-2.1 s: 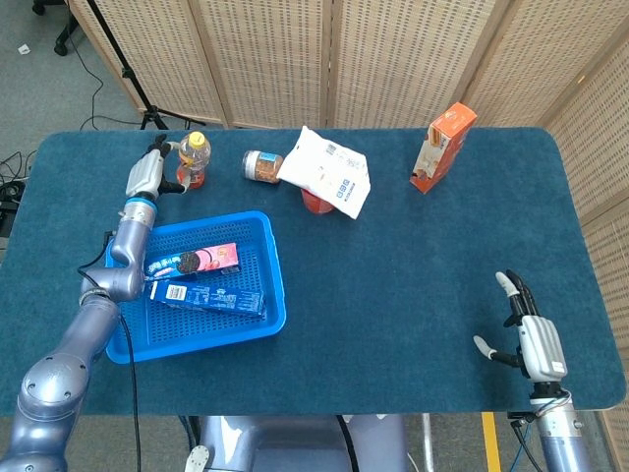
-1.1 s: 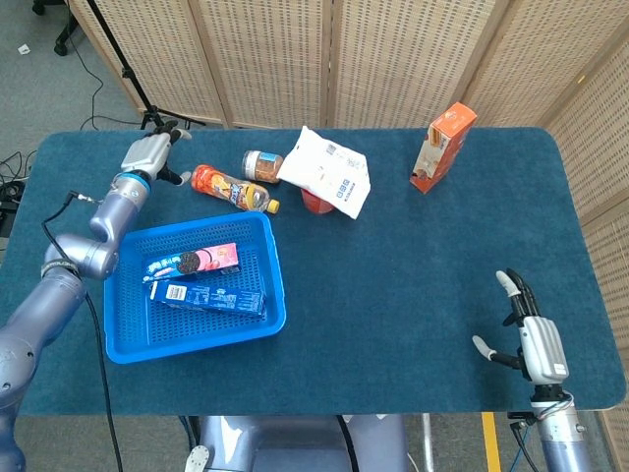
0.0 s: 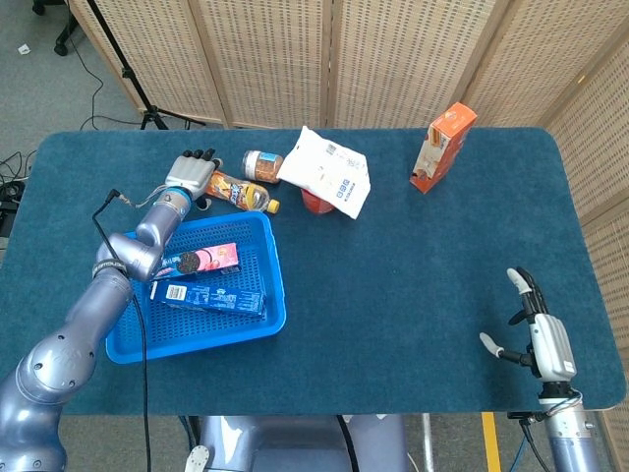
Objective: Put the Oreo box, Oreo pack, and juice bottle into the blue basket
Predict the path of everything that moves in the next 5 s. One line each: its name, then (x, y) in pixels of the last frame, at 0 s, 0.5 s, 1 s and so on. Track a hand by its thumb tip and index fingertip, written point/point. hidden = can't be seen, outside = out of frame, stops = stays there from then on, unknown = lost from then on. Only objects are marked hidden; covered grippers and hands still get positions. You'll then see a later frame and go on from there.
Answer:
juice bottle with yellow cap: (233, 189) (233, 189) (235, 191) (237, 195) stops
left robot hand: (209, 201)/(221, 163) (213, 206)/(225, 168) (213, 210)/(226, 173) (215, 210)/(229, 177) (216, 210)/(229, 179) stops

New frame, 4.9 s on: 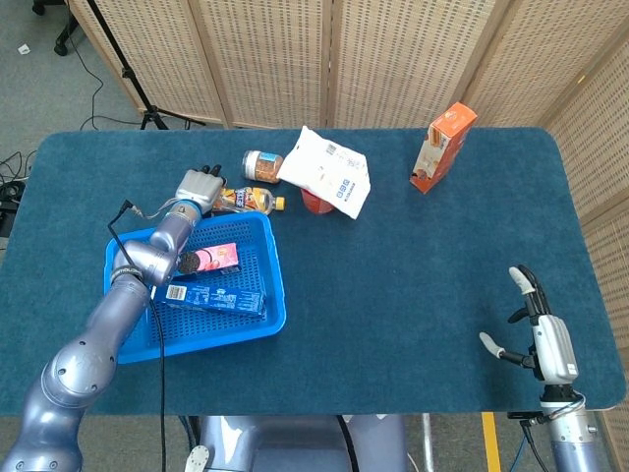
juice bottle with yellow cap: (239, 199) (240, 200) (237, 181) (229, 172) (230, 162) (243, 179) (225, 225) (182, 278) (166, 301) stops
left robot hand: (211, 210)/(225, 181) (213, 209)/(227, 181) (208, 190)/(222, 158) (204, 176)/(217, 146) (204, 164)/(216, 133) (214, 179)/(228, 146) (199, 216)/(216, 181) (163, 255)/(184, 216) (135, 274)/(157, 227) (112, 280)/(117, 222) (85, 299)/(81, 246)
right robot hand: (481, 333)/(510, 267) (482, 333)/(512, 266) (482, 332)/(512, 265) (479, 334)/(510, 267) (475, 338)/(507, 269) (472, 341)/(503, 272) (466, 344)/(495, 276) (459, 348)/(486, 280) (457, 349)/(482, 280) (456, 357)/(479, 289) (465, 357)/(477, 290)

